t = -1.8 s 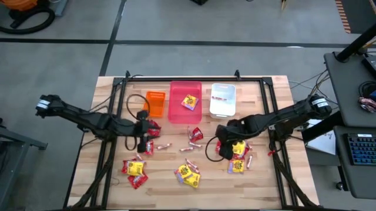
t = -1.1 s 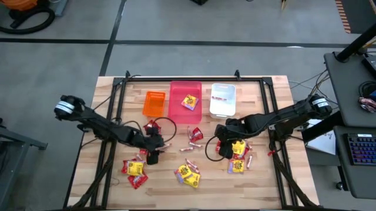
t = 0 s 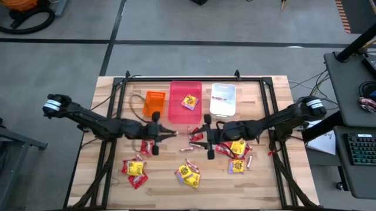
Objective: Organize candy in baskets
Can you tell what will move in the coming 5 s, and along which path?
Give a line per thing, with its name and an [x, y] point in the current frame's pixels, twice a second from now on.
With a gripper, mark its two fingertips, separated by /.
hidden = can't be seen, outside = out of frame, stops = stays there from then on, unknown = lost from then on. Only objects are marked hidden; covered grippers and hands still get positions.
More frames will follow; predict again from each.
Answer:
pink candy roll: [175, 133] [176, 132] [180, 130] [180, 127] [181, 120] hidden hidden hidden hidden hidden hidden
robot's left gripper: [176, 135]/[176, 135] [178, 133]/[178, 134] [182, 130]/[182, 131] [182, 124]/[182, 127] [181, 120]/[183, 126] [173, 113]/[175, 120] [168, 107]/[171, 113] [163, 112]/[166, 117] [146, 128]/[150, 132] [147, 127]/[151, 131] [148, 130]/[149, 132]
robot's right gripper: [189, 141]/[188, 134] [179, 133]/[179, 126] [178, 131]/[178, 128] [178, 128]/[178, 127] [179, 120]/[179, 119] [199, 98]/[200, 97] [221, 90]/[224, 88] [215, 96]/[221, 92] [207, 106]/[212, 101] stops

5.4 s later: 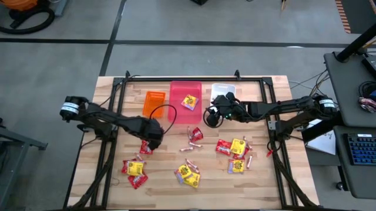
red candy packet: hidden [153, 127] [153, 127] [153, 127] [154, 126] [154, 126] [154, 117] [154, 106] stops
robot's left gripper: [149, 134]/[149, 134] [150, 132]/[150, 132] [150, 131]/[152, 136] [150, 129]/[152, 134] [151, 132]/[151, 132] [155, 133]/[155, 133] [155, 123]/[155, 123] [155, 101]/[155, 101] [152, 98]/[154, 100] [160, 103]/[162, 106] [169, 118]/[170, 121]
robot's right gripper: [206, 108]/[211, 103] [206, 108]/[211, 103] [206, 108]/[211, 103] [206, 108]/[211, 103] [206, 108]/[211, 103] [206, 108]/[211, 103] [207, 109]/[211, 104] [207, 109]/[211, 104] [207, 109]/[211, 104] [203, 120]/[206, 115] [207, 144]/[210, 140]

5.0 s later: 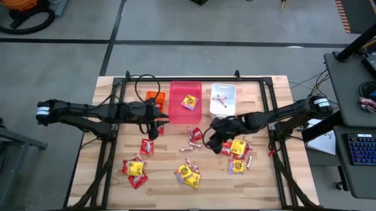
robot's left gripper: [169, 118]/[170, 121] [169, 117]/[170, 121] [170, 118]/[170, 122] [172, 119]/[172, 122] [172, 119]/[173, 122] [175, 121]/[175, 125] [183, 128]/[182, 131] [186, 133]/[185, 137] [187, 130]/[186, 134] stops
robot's right gripper: [207, 144]/[210, 140] [226, 148]/[230, 143] [236, 149]/[242, 146] [238, 149]/[242, 144] [236, 149]/[239, 143] [233, 145]/[234, 144] [220, 138]/[220, 138] [210, 139]/[210, 139] [232, 134]/[232, 134] [235, 144]/[240, 140] [233, 141]/[240, 138]

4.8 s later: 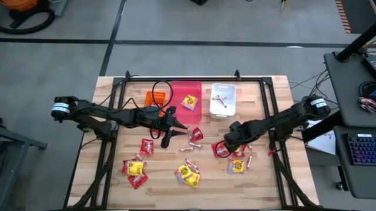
yellow candy packet: [234, 145] hidden [230, 136] [222, 127] [203, 124] [194, 122] [189, 120] [186, 112] [182, 102] [180, 94] hidden
robot's left gripper: [187, 130]/[186, 133] [187, 130]/[186, 133] [187, 130]/[186, 133] [188, 128]/[188, 132] [189, 123]/[188, 129] [189, 118]/[190, 126] [191, 122]/[192, 125] [189, 117]/[189, 117] [179, 92]/[179, 92] [177, 89]/[177, 90] [174, 91]/[176, 94]
robot's right gripper: [235, 143]/[242, 139] [230, 141]/[236, 138] [232, 134]/[232, 134] [222, 123]/[223, 123] [203, 119]/[203, 119] [193, 117]/[193, 117] [191, 117]/[192, 117] [194, 117]/[194, 116] [205, 109]/[206, 109] stops

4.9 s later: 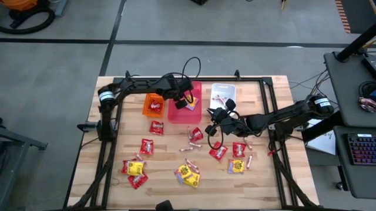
robot's left gripper: [176, 90]/[177, 93] [175, 97]/[177, 101] [179, 117]/[179, 122] [172, 118]/[173, 124] stops
robot's right gripper: [207, 110]/[208, 109] [208, 118]/[209, 117] [209, 116]/[209, 115] [233, 127]/[234, 127] [246, 138]/[247, 138] [243, 139]/[244, 138] [243, 139]/[244, 138] [234, 138]/[235, 137] [239, 140]/[240, 139] [241, 140]/[241, 140] [242, 138]/[246, 135]

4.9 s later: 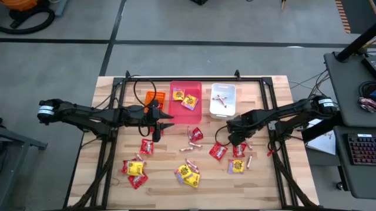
pink candy roll: [247, 143] [247, 144] [245, 136] hidden hidden hidden hidden [227, 101] [227, 101] [227, 101] hidden
robot's right gripper: [241, 138]/[245, 136] [243, 140]/[247, 138] [245, 133]/[245, 133] [229, 105]/[229, 105] [220, 87]/[220, 87] [218, 93]/[218, 93] [216, 94]/[218, 93] [219, 99]/[220, 98] [220, 98]/[220, 98] [221, 94]/[221, 94] [216, 96]/[216, 96]

